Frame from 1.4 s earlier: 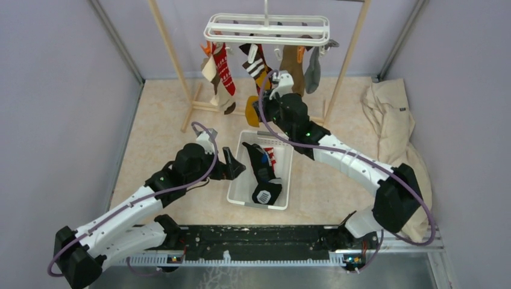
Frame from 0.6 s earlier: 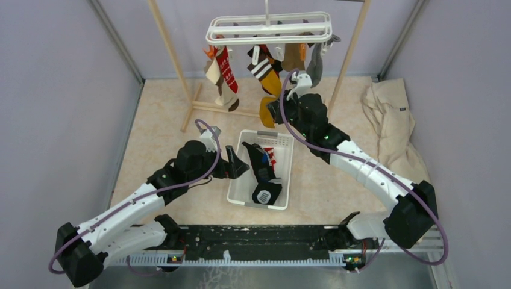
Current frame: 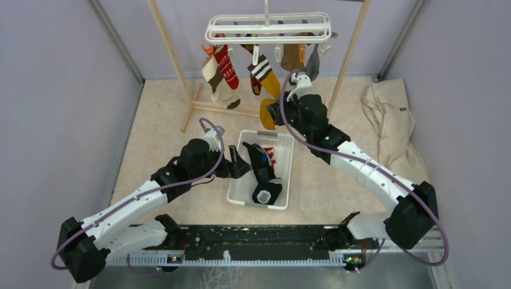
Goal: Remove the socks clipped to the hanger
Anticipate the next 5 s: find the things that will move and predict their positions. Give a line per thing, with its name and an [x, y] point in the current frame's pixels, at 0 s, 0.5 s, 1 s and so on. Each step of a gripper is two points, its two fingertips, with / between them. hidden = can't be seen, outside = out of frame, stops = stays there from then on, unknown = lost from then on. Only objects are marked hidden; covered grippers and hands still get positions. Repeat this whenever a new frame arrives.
mustard striped sock: [267, 88] [267, 90] [266, 93] [266, 94] [266, 94] [266, 94] [264, 96] [260, 93] [256, 86] [263, 81] [266, 78]
dark argyle sock: [255, 69] [257, 67] [260, 66] [262, 65] [263, 66] [263, 67] [263, 68] [262, 66] [259, 61] stops
robot's left gripper: [235, 165]/[251, 167] [237, 162]/[253, 164] [248, 152]/[263, 155] [258, 137]/[272, 143] [251, 127]/[266, 131] [255, 121]/[268, 127] [263, 124]/[263, 124] [259, 115]/[259, 115] [255, 109]/[255, 109] [266, 108]/[266, 108] [277, 101]/[277, 101]
robot's right gripper: [268, 106]/[268, 106] [269, 108]/[269, 108] [267, 111]/[267, 111] [262, 115]/[262, 115] [261, 117]/[261, 117] [260, 118]/[260, 118] [262, 118]/[263, 118] [268, 113]/[276, 111] [275, 96]/[284, 94] [283, 90]/[293, 89] [322, 70]/[336, 71]

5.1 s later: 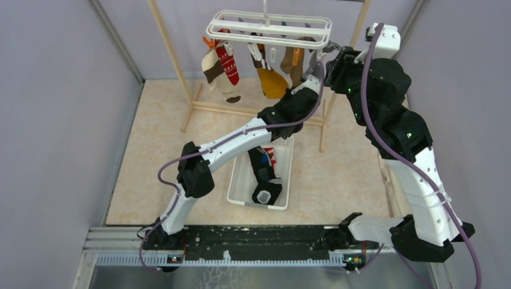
mustard striped sock: [269, 77] [273, 84] [277, 90] [276, 88] [276, 86] [273, 85] [264, 83] [260, 81] [259, 79] [260, 87] [260, 84]
cream and brown sock: [220, 77] [228, 89] [238, 101] [240, 100] [235, 98] [222, 90] [222, 80] [220, 78] [217, 80] [220, 88] [224, 91]
red patterned sock: [228, 59] [225, 71] [224, 82] [227, 83] [225, 80] [223, 71] [230, 62] [231, 61] [229, 63] [227, 69] [222, 74]
dark argyle sock: [259, 59] [257, 64] [255, 69] [256, 70] [257, 71] [257, 72] [261, 67] [264, 63] [265, 62] [265, 66] [262, 65]
brown sock: [293, 62] [289, 54] [284, 46] hidden hidden [297, 68] [296, 63] [295, 63] [296, 65] [293, 62] [293, 61]
robot's left gripper: [283, 101]/[283, 101] [287, 102]/[287, 102] [279, 115]/[279, 115] [273, 107]/[273, 107] [275, 106]/[275, 106] [277, 107]/[277, 107] [266, 109]/[274, 115] [252, 112]/[274, 125] [212, 129]/[236, 134] [180, 133]/[202, 130] [176, 130]/[195, 124]
robot's right gripper: [328, 62]/[343, 64] [308, 53]/[322, 53] [287, 51]/[301, 49] [274, 53]/[287, 51] [268, 56]/[281, 53] [264, 53]/[277, 51] [276, 66]/[290, 64] [311, 105]/[324, 105] [314, 136]/[326, 138] stops

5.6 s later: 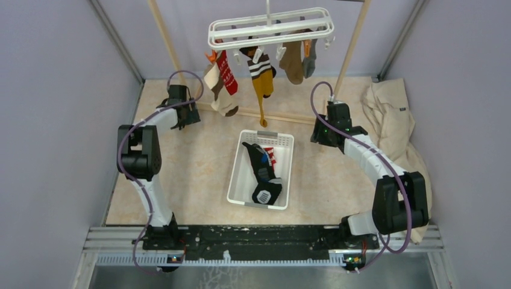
mustard striped sock: [262, 82] [259, 77] [262, 80] [261, 81] [264, 83] [261, 85] [265, 84] [264, 94] [265, 108] [266, 103] [267, 108]
cream and brown sock: [220, 91] [224, 85] [223, 88] [223, 88] [223, 91] [225, 94] [228, 92] [224, 98] [222, 108] [227, 107] [225, 110]
white clip hanger: [271, 29] [271, 28] [274, 31] [273, 32] [275, 31] [274, 31] [275, 31] [275, 37] [277, 48] [282, 52] [280, 51]
wooden rack: [259, 57] [259, 57] [260, 59] [259, 60] [259, 60] [259, 60] [259, 60] [258, 65] [256, 72] stops
red patterned sock: [226, 70] [226, 65] [231, 68] [228, 69] [228, 70] [228, 72] [230, 71] [228, 77] [227, 88] [231, 86] [231, 91]
dark argyle sock: [264, 65] [263, 64] [271, 71] [264, 69] [267, 67] [263, 69] [264, 68] [264, 72] [264, 82] [267, 84] [267, 87]
brown sock: [292, 60] [295, 65] [297, 65] [297, 68] [297, 63] [292, 64] [296, 62] [296, 67] [298, 75] [301, 73] [301, 83]
grey sock: [310, 59] [315, 65] [317, 64] [318, 67] [316, 62] [311, 63] [313, 61] [314, 66] [316, 76] [320, 73] [321, 82]
robot's left gripper: [178, 125]/[194, 120] [183, 125]/[191, 123] [184, 132]/[190, 131] [183, 142]/[189, 140] [179, 138]/[190, 133] [181, 131]/[191, 129] [188, 131]/[188, 131] [187, 141]/[187, 141] [185, 153]/[185, 152] [175, 149]/[190, 142] [182, 150]/[202, 142]
robot's right gripper: [312, 138]/[322, 140] [312, 141]/[321, 143] [317, 142]/[326, 144] [328, 140]/[338, 143] [326, 139]/[336, 142] [325, 143]/[334, 146] [328, 145]/[331, 145] [330, 149]/[332, 149] [332, 158]/[334, 158] [328, 147]/[337, 149] [287, 133]/[295, 131]

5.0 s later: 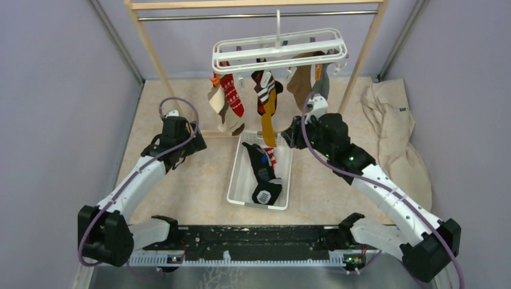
mustard striped sock: [267, 109] [267, 99] [268, 98] [271, 99] [271, 103] [271, 109] [271, 114] [280, 114] stops
cream and brown sock: [225, 110] [228, 109] [226, 109] [226, 109] [227, 110] [228, 110] [229, 111] [231, 108] [230, 103] [230, 98] [228, 94]
red patterned sock: [232, 92] [230, 86] [231, 89] [230, 89] [230, 89] [229, 89] [228, 89] [229, 86] [233, 82] [238, 78] [239, 76]
robot's left gripper: [182, 150]/[203, 142] [189, 147]/[210, 141] [189, 145]/[211, 138] [189, 137]/[211, 131] [212, 132]/[232, 131] [236, 118]/[253, 122] [250, 100]/[268, 105] [254, 83]/[274, 90] [255, 74]/[275, 82] [255, 69]/[272, 75] [263, 69]/[274, 73]
robot's right gripper: [283, 131]/[292, 129] [263, 120]/[272, 117] [256, 120]/[267, 118] [273, 114]/[273, 114] [269, 117]/[269, 117] [265, 131]/[265, 131] [272, 128]/[272, 128] [282, 126]/[282, 126] stops

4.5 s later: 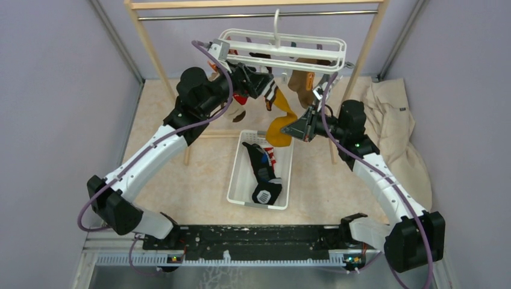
mustard striped sock: [280, 117] [281, 117] [280, 116] [280, 116] [286, 139] [273, 148] [267, 165] stops
red patterned sock: [238, 78] [239, 76] [240, 73] [235, 73] [239, 70] [236, 73] [236, 73] [228, 73] [226, 76] [228, 74] [232, 71]
grey sock: [324, 85] [331, 88] [328, 87] [325, 87] [326, 88] [326, 93] [328, 96] [325, 85] [324, 83] [325, 86] [326, 93]
robot's left gripper: [256, 68]/[272, 74] [263, 69]/[274, 73] [260, 65]/[270, 69] [261, 63]/[265, 64] [264, 63]/[264, 63] [256, 79]/[265, 81] [245, 91]/[256, 94] [219, 99]/[235, 100] [206, 113]/[224, 112] [207, 109]/[226, 108] [220, 97]/[223, 97]
robot's right gripper: [281, 129]/[281, 129] [282, 129]/[282, 129] [281, 130]/[282, 130] [281, 130]/[281, 130] [281, 131]/[281, 131] [265, 151]/[265, 151] [263, 165]/[268, 163] [261, 159]/[279, 153] stops

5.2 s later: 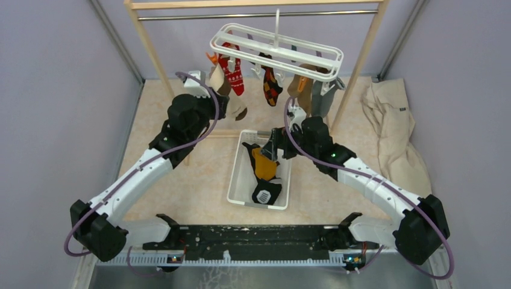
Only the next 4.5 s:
cream and brown sock: [225, 93] [227, 96] [229, 99] [226, 98] [223, 97] [223, 96] [221, 95] [224, 104] [232, 110] [238, 107]
red patterned sock: [232, 69] [230, 74] [228, 78] [231, 80] [234, 81] [233, 79] [231, 76] [233, 82] [235, 85] [237, 81]
grey sock: [323, 95] [323, 91] [324, 87] [325, 87] [327, 86] [327, 91] [326, 92] [328, 85] [333, 84] [335, 89]
robot's left gripper: [226, 97]/[228, 97] [233, 101]/[235, 101] [238, 102]/[240, 101] [238, 102]/[241, 101] [237, 101]/[239, 101] [224, 101]/[227, 101] [224, 101]/[228, 101] [226, 102]/[230, 102] [205, 98]/[218, 98] [189, 87]/[207, 87]
robot's right gripper: [260, 151]/[277, 145] [249, 132]/[265, 126] [240, 130]/[256, 122] [224, 141]/[243, 129] [231, 128]/[254, 121] [234, 110]/[252, 103] [225, 108]/[232, 101] [220, 122]/[220, 122] [231, 128]/[231, 128] [241, 130]/[241, 130]

